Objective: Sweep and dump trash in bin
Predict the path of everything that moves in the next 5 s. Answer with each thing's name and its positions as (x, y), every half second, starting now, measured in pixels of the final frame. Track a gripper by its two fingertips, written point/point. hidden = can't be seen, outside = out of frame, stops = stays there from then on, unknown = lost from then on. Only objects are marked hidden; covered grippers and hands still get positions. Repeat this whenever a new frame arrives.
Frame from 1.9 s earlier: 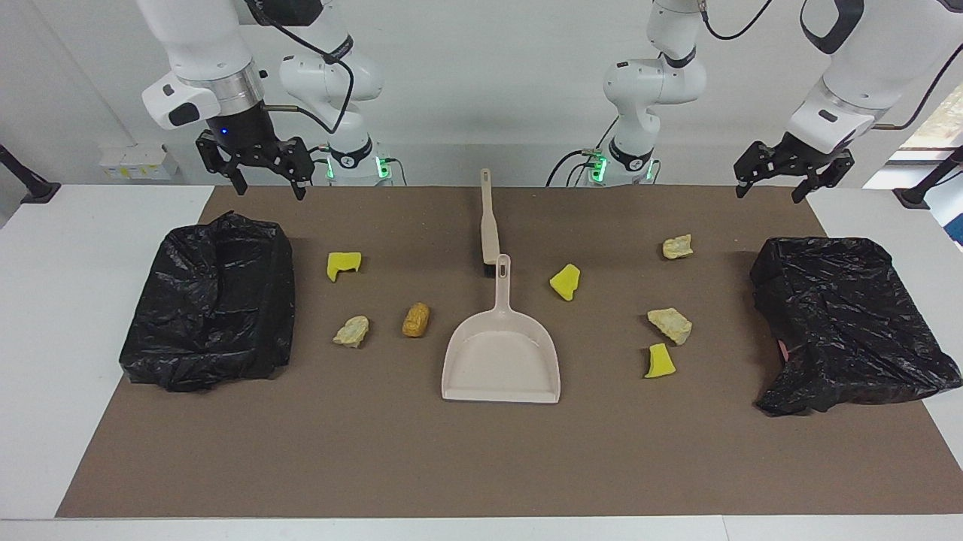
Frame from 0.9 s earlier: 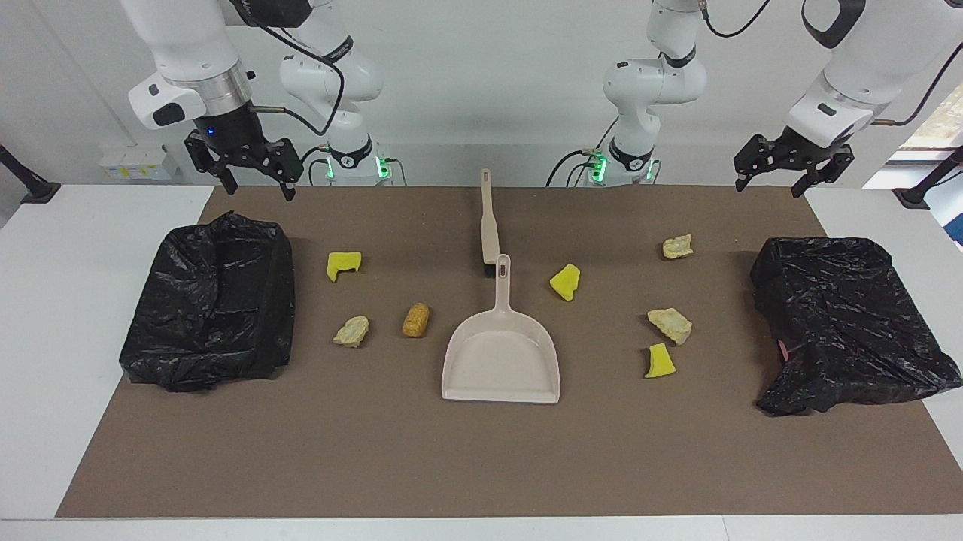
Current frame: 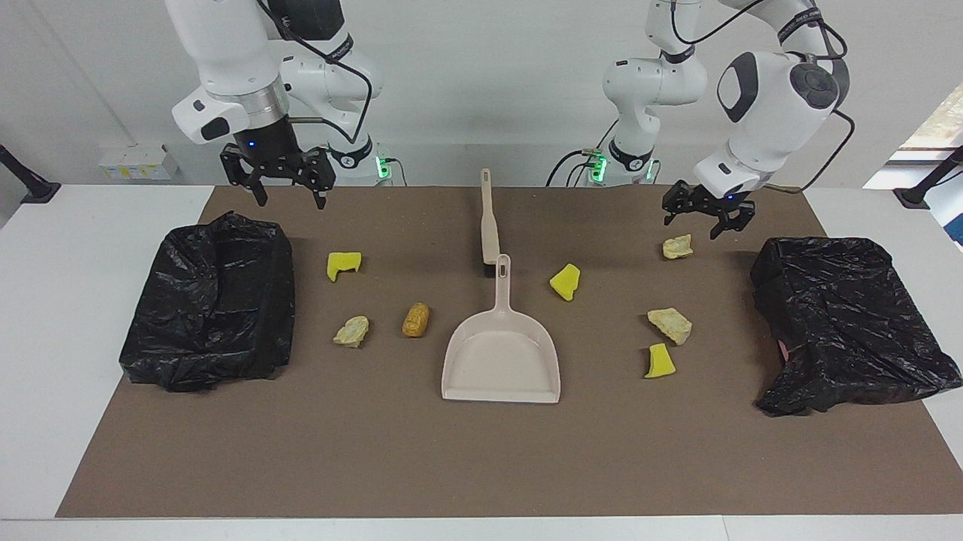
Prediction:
beige dustpan: (501, 352) (501, 352) (501, 352) (501, 352) (502, 352) (510, 353) (496, 351) (475, 337) (470, 323) (477, 306) (481, 294)
beige hand brush: (489, 225) (489, 225) (489, 225) hidden hidden hidden (489, 227) (500, 224) (544, 223) (602, 221) (652, 214)
robot's left gripper: (669, 223)/(712, 235) (616, 213)/(655, 230) (571, 207)/(608, 224) (528, 204)/(563, 218) (494, 200)/(528, 211) (474, 199)/(508, 208) (482, 203)/(505, 209) (493, 204)/(503, 206) (535, 196)/(545, 196) (587, 198)/(596, 195) (629, 189)/(637, 183)
robot's right gripper: (265, 203)/(319, 206) (355, 252)/(404, 256) (449, 280)/(493, 284) (477, 294)/(517, 296) (486, 296)/(512, 296) (495, 297)/(509, 296) (445, 310)/(458, 303) (410, 312)/(418, 301) (410, 305)/(416, 293) (421, 296)/(424, 283) (426, 286)/(428, 275)

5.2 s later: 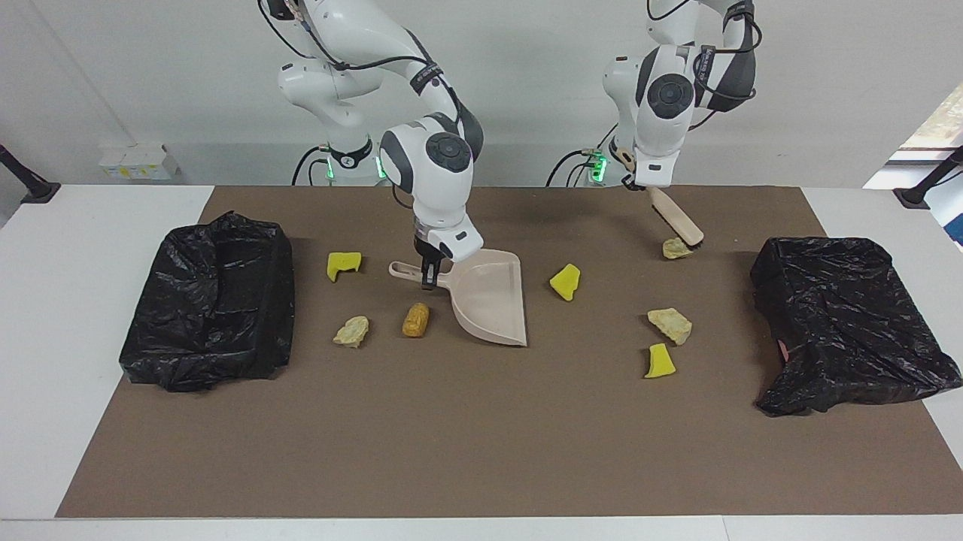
beige hand brush: (671, 210) (689, 212) (674, 242) (642, 261) (587, 266) (535, 260) (534, 261) (586, 270) (669, 299) (700, 325) (652, 321)
yellow sponge piece: (564, 281) (564, 281) (564, 281) (564, 281) (544, 276) (503, 273) (486, 279) stops
pale food scrap: (677, 246) (677, 246) (667, 255) (632, 280) (574, 290) (517, 291) (501, 298) stops
large pale food scrap: (670, 323) (670, 323) (670, 323) (669, 323) (668, 323) (668, 323) (668, 323) (668, 323) (668, 323) (666, 323) (625, 311)
yellow sponge wedge: (659, 361) (659, 361) (659, 361) (659, 361) (659, 361) (659, 361) (659, 361) (659, 361) (659, 361) (659, 361) (624, 348)
robot's left gripper: (642, 188)/(650, 182) (666, 191)/(674, 186) (651, 223)/(660, 219) (621, 245)/(630, 242) (569, 242)/(579, 240) (517, 233)/(526, 233) (505, 230)/(513, 230) (578, 240)/(588, 239) (661, 263)/(673, 263) (702, 300)/(714, 300) (652, 288)/(663, 290)

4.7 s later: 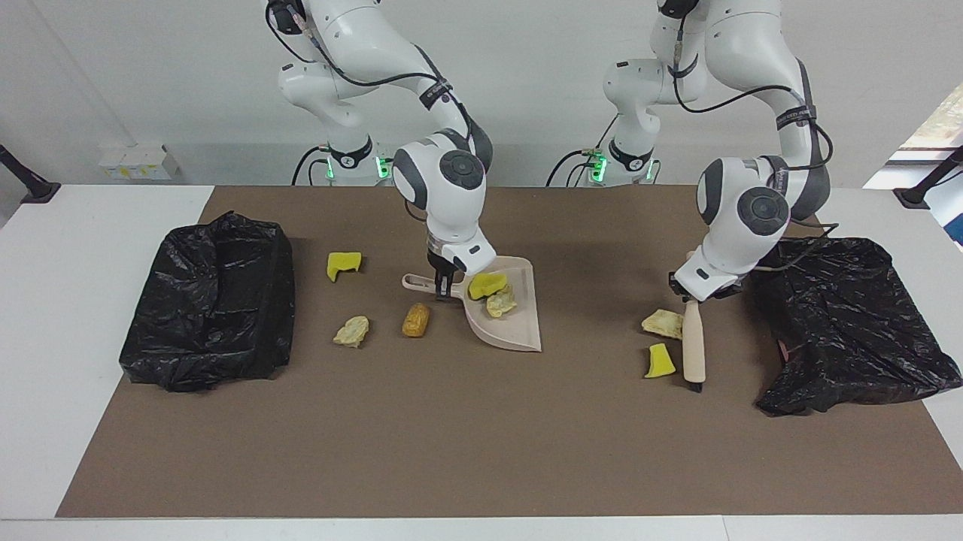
beige dustpan: (494, 301) (494, 301) (494, 301) (496, 304) (497, 309) (483, 312) (426, 308) (296, 293) (208, 274) (187, 271) (169, 264)
beige hand brush: (694, 332) (620, 313) (527, 289) (546, 274) (570, 264) (576, 260) (551, 248) (519, 224) stops
yellow sponge piece: (486, 284) (487, 284) (487, 284) (488, 285) (488, 287) (474, 291) (417, 286) (287, 267) (197, 245) (201, 248) (215, 251)
pale food scrap: (500, 304) (501, 304) (500, 304) (494, 305) (490, 309) (475, 313) (417, 311) (289, 296) (197, 274) (195, 273) (207, 278)
large pale food scrap: (664, 323) (596, 302) (510, 270) (519, 282) (522, 292) (506, 297) (453, 289) (327, 270) (235, 252) (236, 258) (245, 258)
yellow sponge wedge: (659, 361) (597, 338) (516, 322) (533, 327) (539, 331) (520, 330) (465, 320) (323, 301) (224, 280) (222, 284) (230, 289)
robot's left gripper: (686, 299)/(697, 300) (618, 280)/(629, 282) (519, 257)/(529, 258) (508, 248)/(518, 249) (562, 228)/(572, 228) (571, 235)/(581, 234) (542, 223)/(552, 223) (507, 203)/(516, 203) (501, 205)/(527, 202) (515, 204)/(551, 201) (567, 208)/(607, 209)
robot's right gripper: (440, 300)/(441, 288) (442, 299)/(443, 288) (442, 299)/(443, 288) (444, 301)/(445, 290) (444, 306)/(445, 294) (435, 311)/(436, 299) (360, 314)/(362, 301) (230, 303)/(234, 290) (135, 275)/(141, 262) (91, 258)/(99, 245) (98, 242)/(103, 228)

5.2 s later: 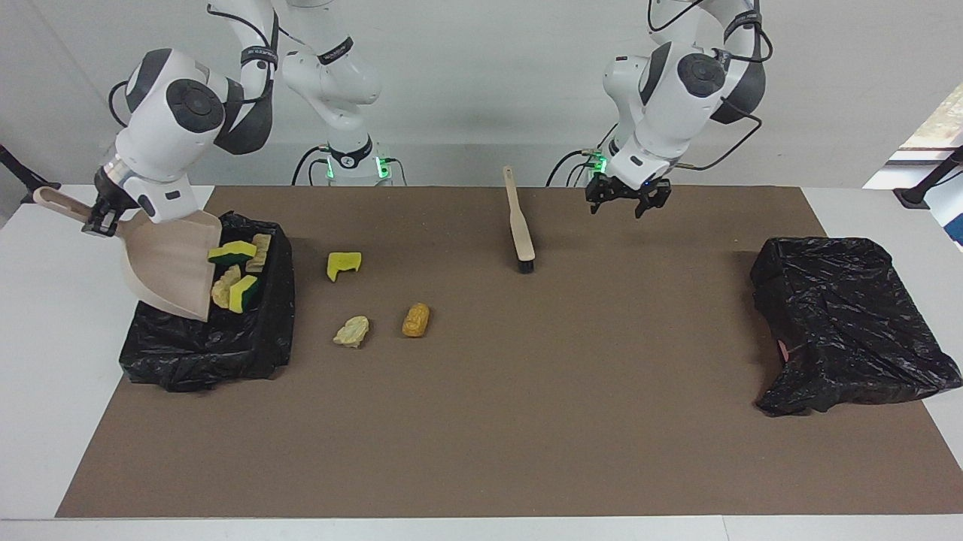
beige dustpan: (163, 257) (152, 246) (280, 289) (387, 352) (481, 385) (531, 384) (543, 378) stops
robot's left gripper: (596, 212)/(636, 215) (670, 224)/(714, 225) (703, 229)/(747, 227) (722, 222)/(767, 221) (736, 219)/(783, 219) (735, 220)/(783, 222) (711, 226)/(760, 232) (711, 226)/(760, 231) (701, 221)/(749, 229) (663, 239)/(711, 254) (618, 273)/(665, 289)
robot's right gripper: (88, 230)/(93, 216) (78, 211)/(85, 198) (201, 246)/(212, 236) (346, 290)/(362, 285) (464, 321)/(480, 320) (524, 326)/(539, 326) (531, 321)/(545, 321) (518, 315)/(554, 314) (506, 248)/(551, 247) (496, 191)/(536, 188) (494, 191)/(527, 186)

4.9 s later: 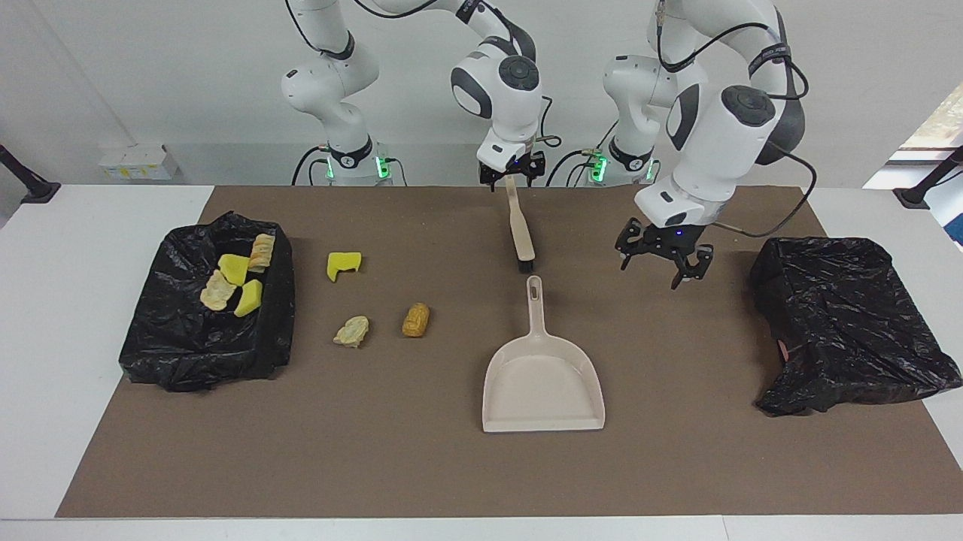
beige dustpan: (542, 377) (542, 377) (542, 377) (539, 376) (561, 379) (569, 355) (569, 321) (536, 298) (504, 292) (496, 292) (492, 292)
beige hand brush: (519, 225) (519, 225) (519, 225) (519, 225) (446, 223) (362, 233) (336, 232) (344, 240) (366, 270) (419, 292) (462, 279)
L-shaped yellow sponge piece: (343, 263) (343, 263) (343, 263) (343, 263) (343, 263) (343, 263) (343, 263) (352, 269) (370, 295) (429, 306) (480, 295)
pale food scrap: (352, 331) (352, 331) (352, 331) (352, 331) (352, 331) (352, 331) (352, 331) (352, 331) (353, 334) (364, 345) (366, 347)
brown bread roll: (415, 319) (415, 319) (415, 319) (415, 319) (415, 319) (415, 319) (415, 319) (415, 319) (415, 319) (442, 325) (495, 313)
robot's left gripper: (627, 268)/(673, 284) (550, 303)/(593, 314) (511, 299)/(550, 306) (531, 307)/(545, 308) (555, 310)/(569, 311) (589, 282)/(603, 288) (631, 266)/(642, 277) (607, 274)/(610, 287) (561, 259)/(566, 270) (552, 252)/(558, 263) (549, 251)/(556, 261)
robot's right gripper: (494, 189)/(528, 185) (501, 193)/(528, 188) (501, 193)/(524, 189) (507, 192)/(517, 191) (459, 181)/(470, 181) (374, 195)/(384, 198) (356, 194)/(365, 199) (364, 201)/(372, 206) (386, 234)/(395, 238) (432, 253)/(442, 256) (457, 237)/(467, 236)

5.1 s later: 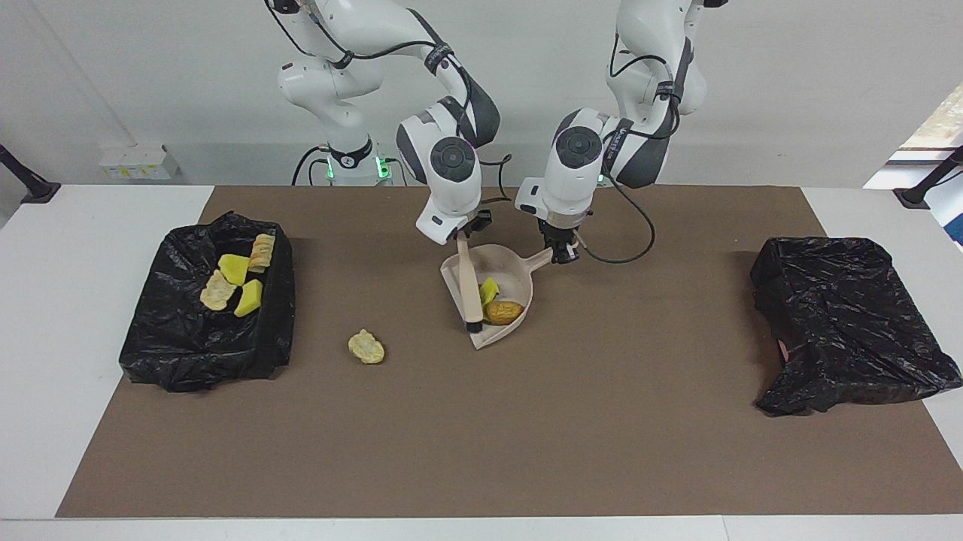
beige dustpan: (492, 292) (491, 293) (490, 293) (489, 293) (489, 293) (494, 297) (515, 303) (563, 301) (652, 284) (748, 269) (823, 269)
beige hand brush: (468, 277) (425, 290) (360, 319) (352, 341) (429, 299) (459, 271) (461, 260) (472, 250) (502, 226) stops
L-shaped yellow sponge piece: (487, 293) (459, 310) (457, 311) (461, 310) (485, 303) (495, 304) (511, 308) (556, 306) (642, 289) (740, 274) (810, 275)
pale food scrap: (366, 347) (366, 347) (366, 347) (377, 342) (454, 302) (492, 284) (513, 285) (561, 285) (649, 268) (742, 251) (810, 251)
brown bread roll: (503, 311) (503, 311) (503, 311) (503, 311) (505, 313) (509, 318) (527, 324) (573, 325) (660, 310) (761, 293) (835, 292)
robot's left gripper: (549, 251)/(555, 261) (547, 254)/(553, 264) (547, 253)/(553, 264) (545, 253)/(552, 263) (545, 253)/(552, 263) (553, 263)/(559, 274) (575, 276)/(581, 288) (632, 282)/(637, 295) (726, 267)/(731, 280) (827, 240)/(834, 253) (912, 228)/(922, 240)
robot's right gripper: (456, 237)/(466, 235) (414, 250)/(425, 248) (346, 278)/(358, 278) (339, 303)/(350, 302) (414, 262)/(424, 260) (440, 235)/(450, 231) (446, 220)/(457, 218) (461, 212)/(471, 212) (496, 191)/(506, 191) stops

